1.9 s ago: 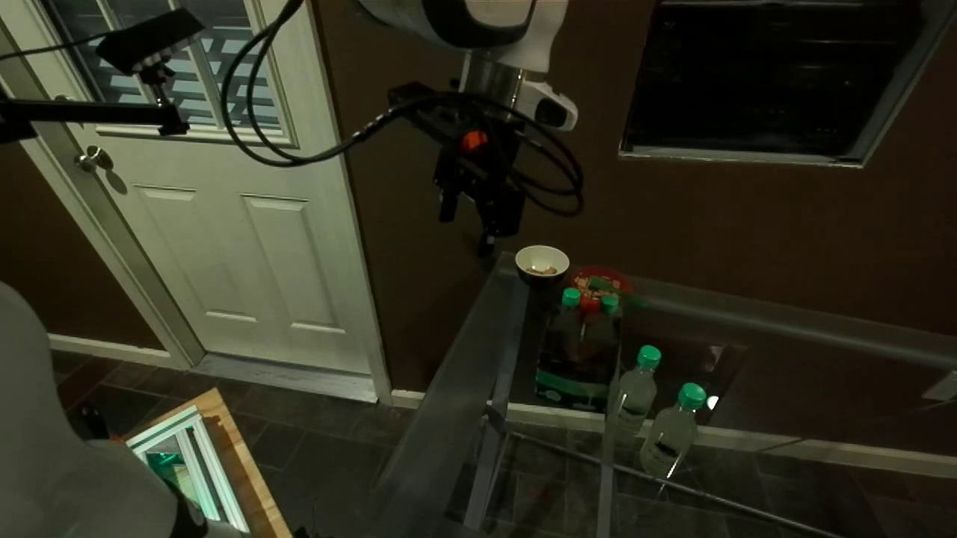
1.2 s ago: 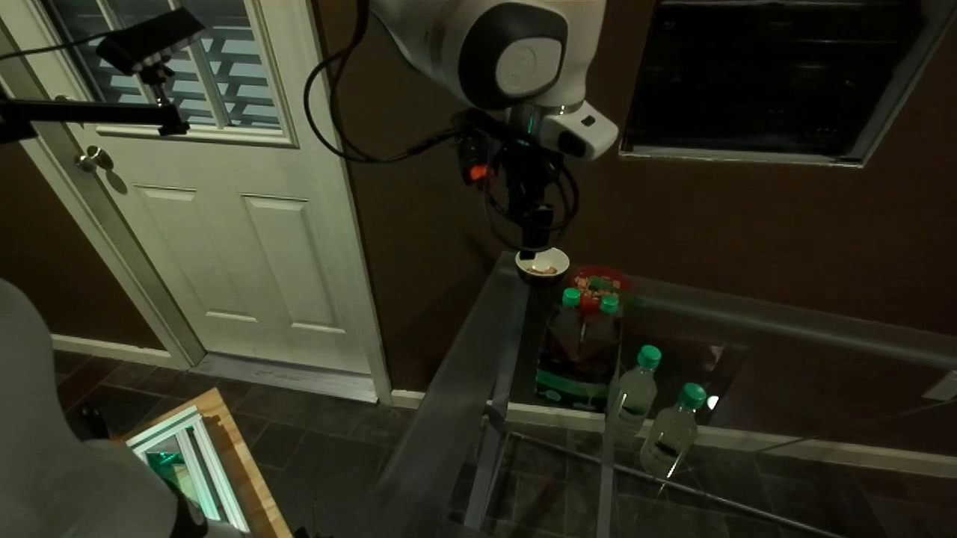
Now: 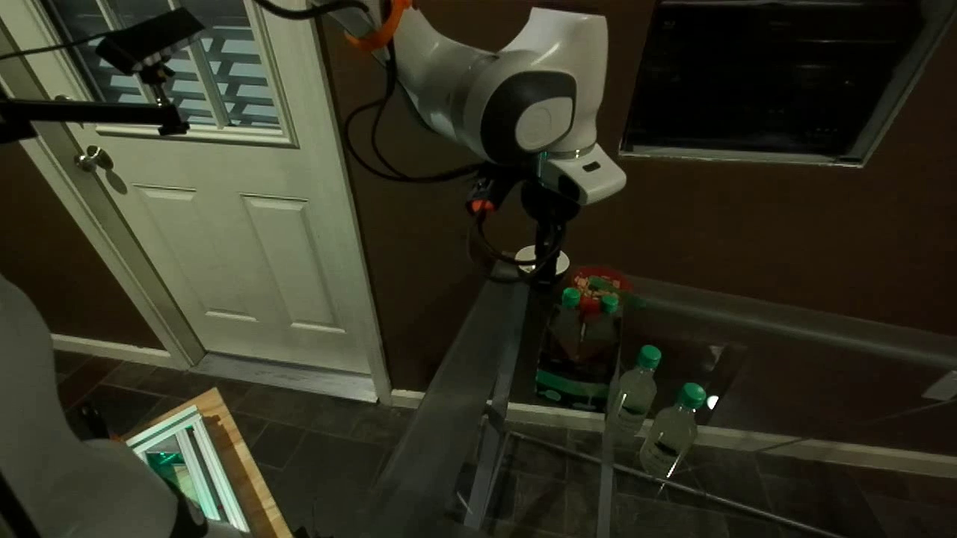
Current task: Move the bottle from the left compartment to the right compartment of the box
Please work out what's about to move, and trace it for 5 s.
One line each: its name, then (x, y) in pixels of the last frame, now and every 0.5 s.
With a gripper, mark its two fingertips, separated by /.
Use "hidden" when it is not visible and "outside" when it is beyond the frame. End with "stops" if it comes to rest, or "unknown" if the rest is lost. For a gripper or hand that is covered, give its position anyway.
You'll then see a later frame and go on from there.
clear bottle with green cap: (565, 333) (565, 333) (565, 333) (562, 333) (560, 328) (557, 303) (560, 281) (567, 265) (579, 257) (596, 264) (611, 277)
gripper: (545, 289)/(550, 252) (560, 303)/(566, 266) (572, 306)/(578, 277) (572, 309)/(574, 297) (565, 304)/(568, 294) (565, 277)/(569, 267) (567, 252)/(572, 241) (572, 231)/(579, 221) (588, 221)/(595, 210) (608, 226)/(616, 214) (622, 241)/(630, 229)

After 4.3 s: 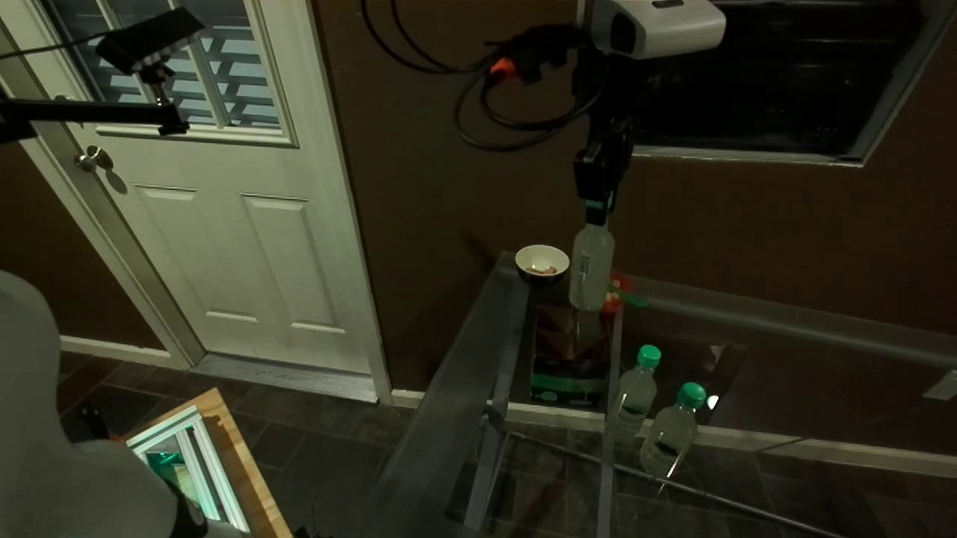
clear bottle with green cap: (591, 260) (608, 272) (610, 288) (598, 300) (594, 303) (593, 305) (592, 306) (592, 306) (594, 301) (592, 306) (587, 316)
gripper: (600, 223)/(608, 212) (619, 234)/(627, 222) (622, 255)/(630, 244) (607, 267)/(615, 256) (605, 276)/(612, 265) (606, 276)/(613, 265) (605, 276)/(612, 265) (605, 276)/(612, 265) (606, 270)/(614, 259) (603, 270)/(611, 259) (597, 282)/(606, 271)

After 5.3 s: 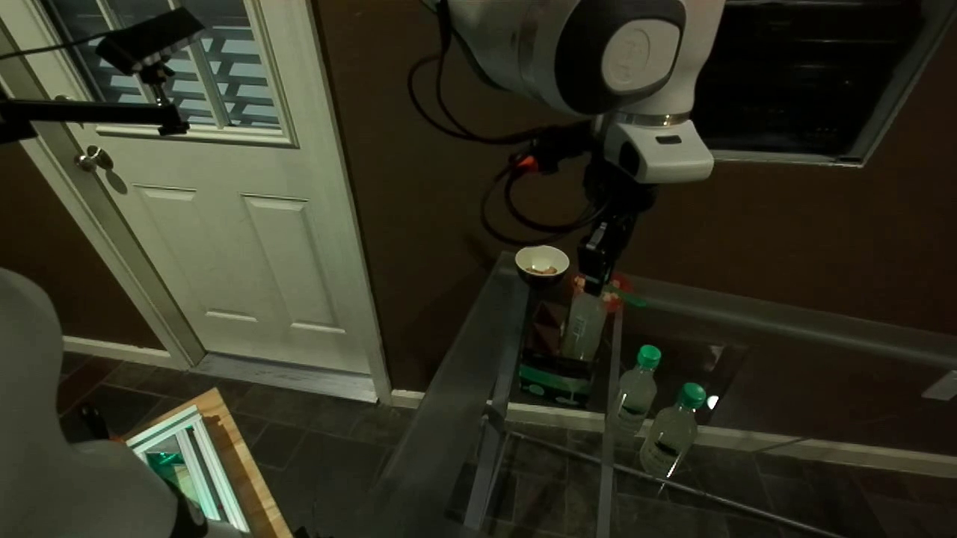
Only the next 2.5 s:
clear bottle with green cap: (583, 323) (597, 339) (600, 351) stops
gripper: (595, 293)/(603, 282) (606, 306)/(614, 295) (607, 319)/(614, 308) (610, 328)/(616, 317) (609, 333)/(618, 311) (617, 316)/(627, 277)

